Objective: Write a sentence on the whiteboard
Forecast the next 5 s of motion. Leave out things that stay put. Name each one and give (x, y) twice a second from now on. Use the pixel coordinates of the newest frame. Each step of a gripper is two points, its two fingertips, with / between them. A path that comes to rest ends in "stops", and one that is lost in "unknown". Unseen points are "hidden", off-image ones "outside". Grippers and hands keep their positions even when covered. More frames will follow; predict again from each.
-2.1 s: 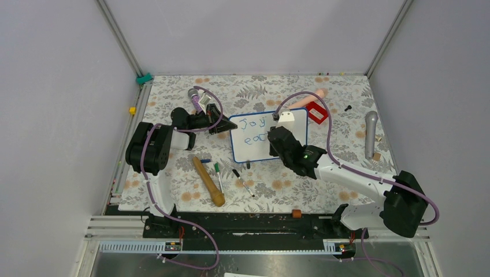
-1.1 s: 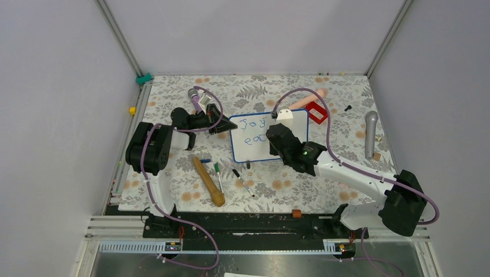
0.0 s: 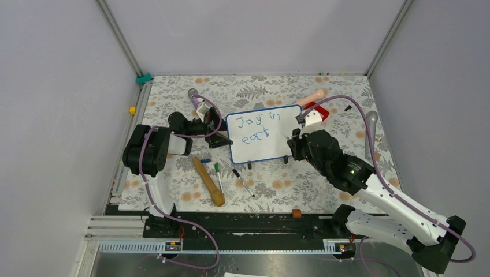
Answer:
white marker with blue ink: (296, 143) (297, 145) (299, 145) (302, 145) (303, 150) (301, 153) (298, 155) (294, 153) (286, 145) hidden hidden
robot's left gripper: (234, 128)/(233, 141) (234, 135)/(231, 149) (208, 125)/(217, 133) (195, 98)/(208, 98) (196, 142)/(207, 135) (191, 141)/(202, 134) (199, 146)/(208, 139) (210, 133)/(217, 128) (227, 126)/(231, 125) (233, 128)/(233, 127) (233, 126)/(233, 126)
robot's right gripper: (289, 141)/(291, 140) (290, 143)/(292, 142) (293, 143)/(295, 142) (298, 141)/(300, 141) (299, 147)/(300, 147) (303, 152)/(305, 152) (295, 155)/(297, 154) (289, 152)/(291, 151) (279, 144)/(281, 144) (275, 144)/(277, 143) (272, 138)/(274, 137)

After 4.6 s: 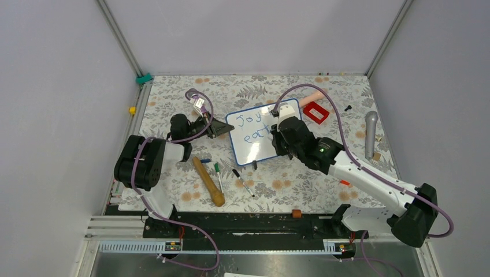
blue-framed whiteboard: (265, 132) (265, 132) (267, 135) (267, 135) (268, 135) (269, 138) (269, 144) (269, 149) stops
robot's right gripper: (273, 142)/(275, 141) (270, 133)/(272, 133) (271, 133)/(273, 133) (271, 134)/(273, 133) (273, 136)/(275, 136) (275, 139)/(276, 139) (283, 143)/(284, 142) (277, 155)/(278, 154) (276, 155)/(278, 154) (273, 152)/(275, 151) (272, 155)/(273, 153)

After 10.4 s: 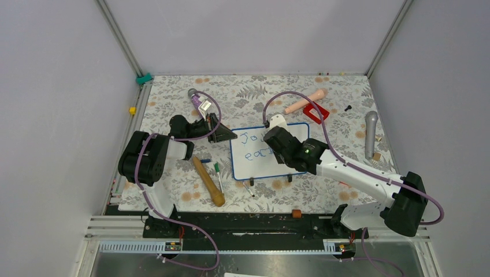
small bright red block: (345, 181) hidden hidden (315, 155) stops
robot's right gripper: (281, 151)/(283, 150) (283, 153)/(285, 153) (285, 154)/(287, 153) (285, 157)/(287, 156) (269, 167)/(271, 166) (258, 172)/(260, 171) stops

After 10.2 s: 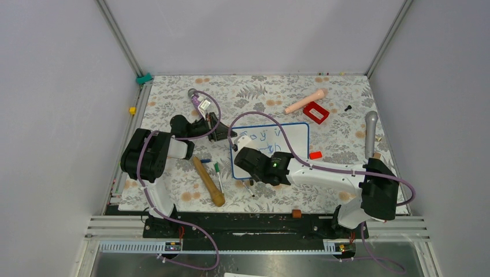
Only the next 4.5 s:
blue-framed whiteboard: (269, 152) (269, 152) (269, 152) (269, 152) (269, 152) (271, 142) (274, 132) (278, 128) stops
small bright red block: (315, 155) (315, 155) (315, 155) (315, 155) (315, 155) (332, 170) (345, 181) stops
robot's left gripper: (237, 132)/(237, 133) (237, 132)/(237, 133) (237, 132)/(237, 133) (237, 132)/(237, 133) (237, 132)/(237, 132) (237, 129)/(237, 129) (247, 112)/(247, 112) stops
robot's right gripper: (256, 169)/(258, 168) (257, 168)/(258, 167) (258, 171)/(259, 169) (259, 172)/(260, 170) (256, 169)/(258, 168) (261, 157)/(262, 156) (270, 139)/(272, 138) (270, 143)/(272, 143) stops

